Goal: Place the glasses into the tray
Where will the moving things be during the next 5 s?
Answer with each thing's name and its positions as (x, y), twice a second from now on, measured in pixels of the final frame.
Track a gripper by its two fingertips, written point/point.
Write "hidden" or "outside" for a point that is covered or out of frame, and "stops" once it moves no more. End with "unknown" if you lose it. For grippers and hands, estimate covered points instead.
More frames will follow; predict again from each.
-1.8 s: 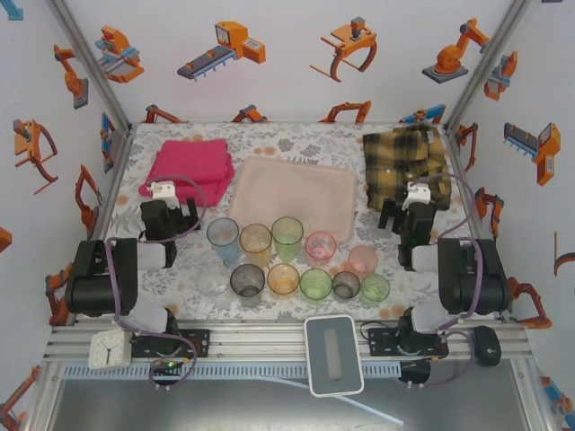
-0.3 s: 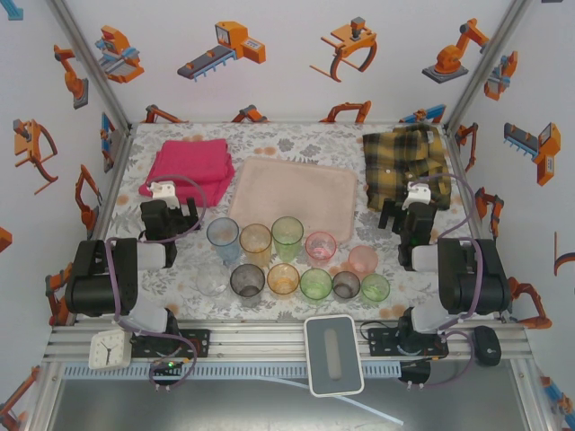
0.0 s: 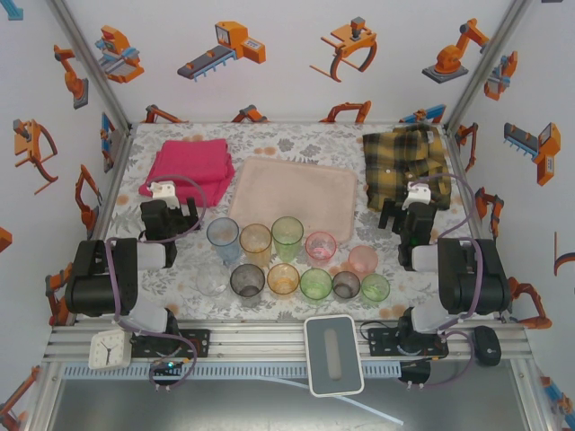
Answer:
robot's left gripper: (166, 216)/(193, 214) (165, 216)/(192, 213) (157, 209)/(185, 206) (149, 204)/(180, 206) (147, 214)/(178, 221) (152, 221)/(183, 228) (154, 223)/(185, 228) stops
robot's right gripper: (389, 214)/(416, 218) (393, 213)/(420, 218) (398, 207)/(426, 214) (399, 191)/(428, 201) (373, 192)/(400, 200) (313, 206)/(334, 204) (296, 227)/(313, 222) (300, 229)/(309, 226) (304, 227)/(308, 226) stops

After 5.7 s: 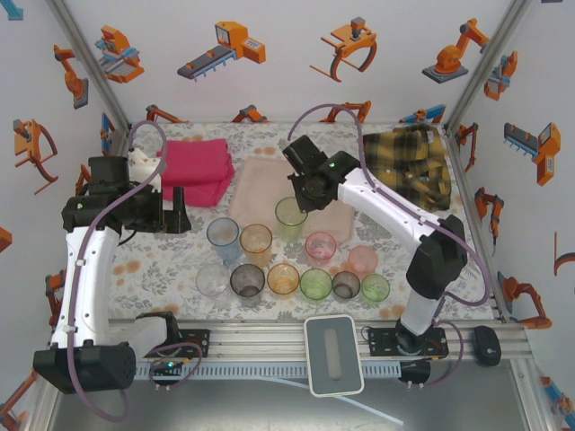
tall green glass: (291, 219) (309, 216) (328, 212) (346, 209) (345, 214) stops
robot's right gripper: (307, 211)/(307, 211) (336, 188)/(336, 188) (366, 203)/(366, 203) (363, 206)/(363, 206) (362, 212)/(362, 212) (360, 212)/(361, 212) (355, 212)/(367, 212) (361, 192)/(374, 192) (303, 193)/(315, 189) (269, 224)/(279, 219) (264, 233)/(274, 227)

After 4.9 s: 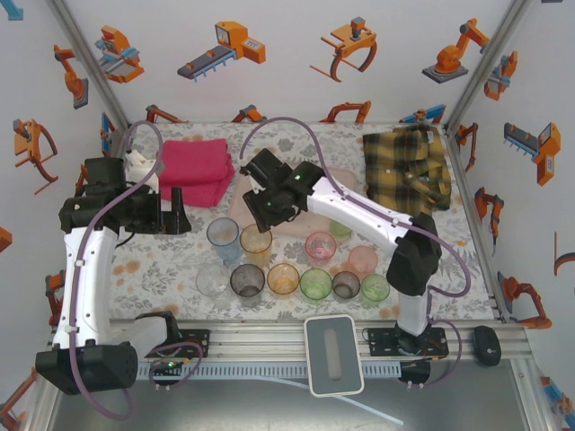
tall amber glass: (256, 245) (257, 245) (259, 244) (262, 238) (270, 217) (308, 169) (338, 173) (350, 180) (349, 184) (347, 187) (347, 189)
robot's right gripper: (264, 231)/(274, 226) (267, 234)/(274, 230) (273, 233)/(274, 233) (277, 230)/(277, 230) (286, 209)/(286, 209) (331, 158)/(331, 158) (363, 164)/(363, 164) (367, 179)/(367, 179) (365, 183)/(365, 183) (363, 184)/(363, 184) (361, 187)/(363, 187)

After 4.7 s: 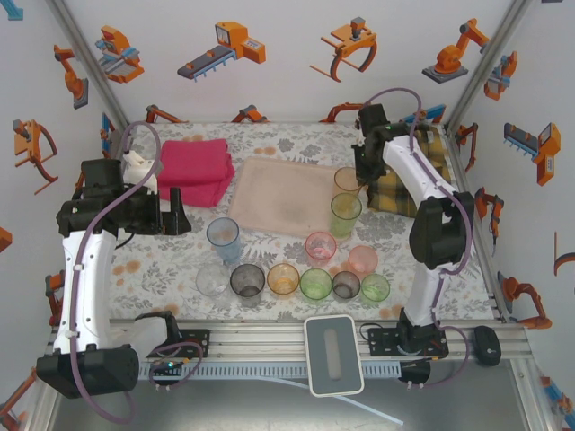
tall blue glass: (225, 240) (225, 240) (225, 240) (225, 240) (225, 240) (225, 240) (225, 240) (229, 239) (231, 236) (246, 204) (306, 145)
robot's right gripper: (362, 186)/(362, 186) (360, 187)/(364, 187) (358, 179)/(367, 179) (358, 161)/(368, 161) (264, 192)/(273, 187) (238, 222)/(247, 217) (237, 229)/(245, 224) (241, 226)/(246, 223) (244, 223)/(244, 223) (255, 199)/(255, 199) (328, 133)/(328, 133)

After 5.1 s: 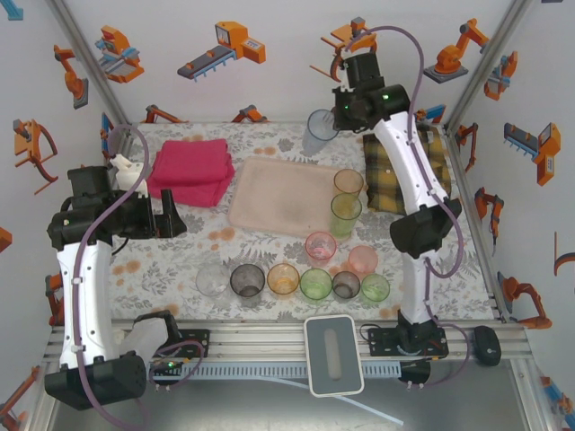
tall blue glass: (320, 132) (344, 140) (351, 153) (348, 161) stops
robot's right gripper: (338, 129)/(338, 129) (368, 136)/(368, 136) (367, 152)/(367, 152) (363, 159)/(363, 159) (362, 160)/(365, 160) (362, 159)/(371, 160) (367, 145)/(378, 145) (280, 231)/(289, 225) (261, 249)/(270, 243) (253, 266)/(261, 260) (253, 269)/(259, 264)

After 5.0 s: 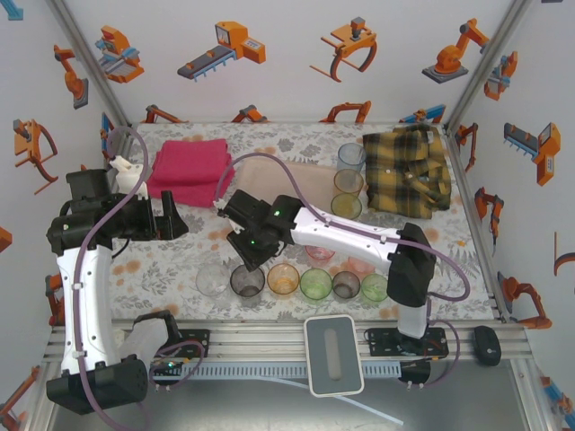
tall smoky gray glass: (248, 285) (249, 283) (246, 280) (246, 272) (252, 242) (281, 199) (293, 200) (304, 202) (309, 204) (310, 208) (311, 211)
robot's right gripper: (253, 269)/(259, 264) (256, 267)/(259, 265) (260, 264)/(260, 264) (260, 257)/(260, 257) (266, 229)/(266, 229) (296, 189)/(296, 189) (323, 188)/(323, 188) (324, 192)/(324, 192) (324, 194)/(324, 194) (325, 199)/(325, 199) (326, 202)/(326, 202)

